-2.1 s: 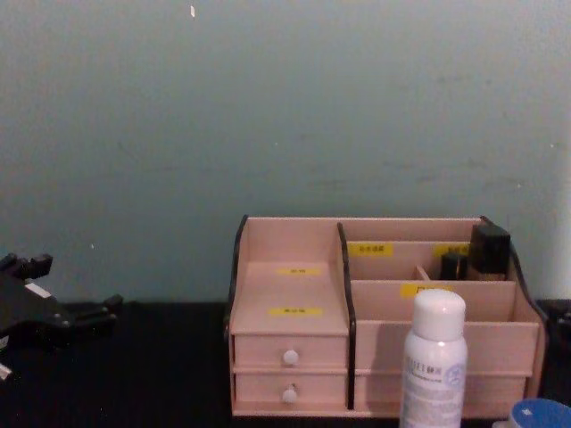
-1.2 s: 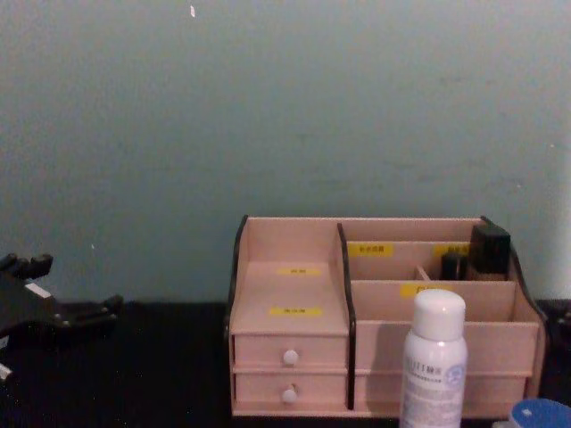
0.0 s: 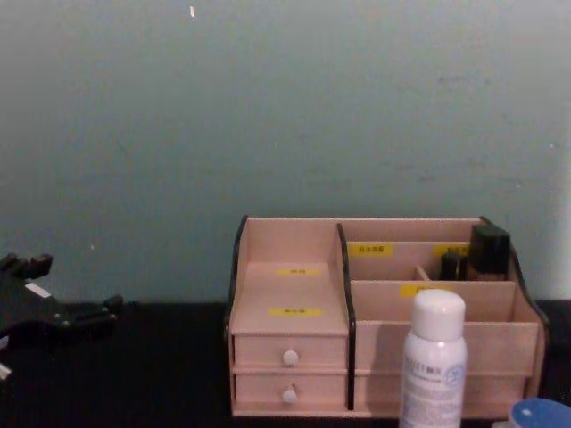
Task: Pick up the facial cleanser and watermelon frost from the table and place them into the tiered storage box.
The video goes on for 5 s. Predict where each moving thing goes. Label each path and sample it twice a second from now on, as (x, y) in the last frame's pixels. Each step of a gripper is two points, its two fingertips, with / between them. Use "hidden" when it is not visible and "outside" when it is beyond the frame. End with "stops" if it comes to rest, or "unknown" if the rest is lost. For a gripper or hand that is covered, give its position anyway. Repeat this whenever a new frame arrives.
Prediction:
white spray bottle: (434, 381) (434, 381) (434, 381) (434, 381) (434, 381) (434, 381) (434, 381) (432, 383) (428, 357) (427, 256) (430, 194)
robot's right gripper: outside (543, 356)/outside (488, 396)/(523, 335) (435, 398)/(475, 344) (406, 390)/(448, 342) (403, 393)/(446, 347) (405, 389)/(443, 347) (411, 381)/(436, 353) (407, 370)/(430, 340) (407, 234)/(435, 215) (410, 181)/(442, 168)

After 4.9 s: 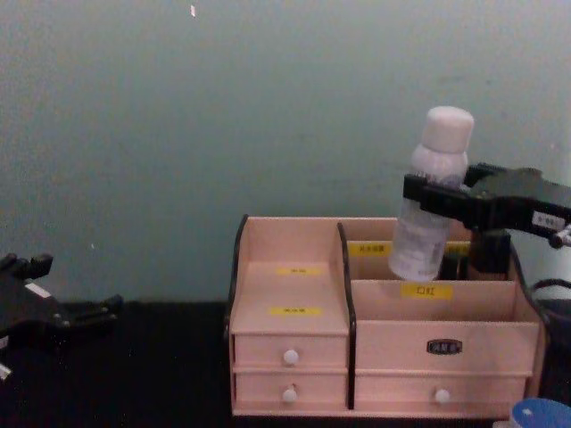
white spray bottle: (432, 193) (421, 194) (414, 214) (408, 234) (406, 246) (406, 250) (395, 251) stops
robot's right gripper: (412, 185)/(444, 172) (402, 186)/(432, 173) (391, 201)/(420, 188) (388, 225)/(417, 213) (387, 245)/(415, 233) (388, 245)/(416, 233) (381, 249)/(426, 229) (386, 228)/(434, 206) (445, 208)/(495, 185) (529, 269)/outside (557, 369)/outside

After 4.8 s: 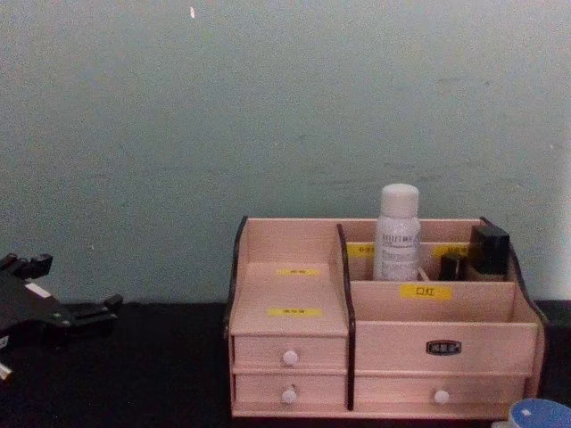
frosted jar with blue lid: (537, 426) (537, 426) (537, 426) (537, 426) (537, 426) (536, 426) (535, 426) (534, 426) (527, 421) (497, 388) (451, 342)
robot's right gripper: (554, 334)/outside (555, 400)/outside outside outside outside outside outside outside outside/(565, 402) (507, 384)/(533, 355) (459, 331)/(484, 305)

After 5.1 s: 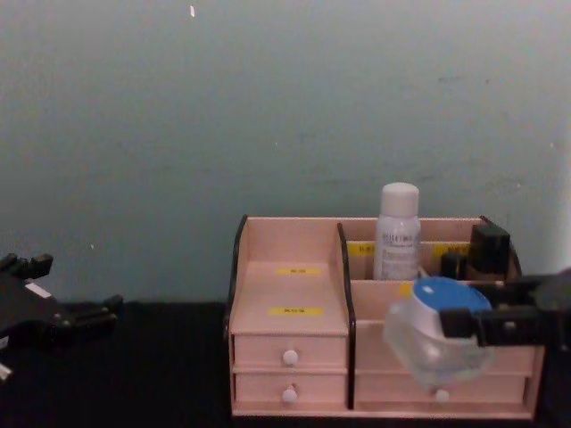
frosted jar with blue lid: (441, 332) (383, 294) (333, 271) (323, 274) (312, 277) (303, 280) stops
robot's right gripper: (447, 320)/(473, 294) (387, 282)/(413, 257) (327, 257)/(355, 235) (306, 261)/(334, 241) (296, 272)/(325, 253) (298, 270)/(328, 252) (295, 272)/(331, 251) (293, 274)/(335, 248) (314, 222)/(359, 199) (476, 245)/(523, 222) outside

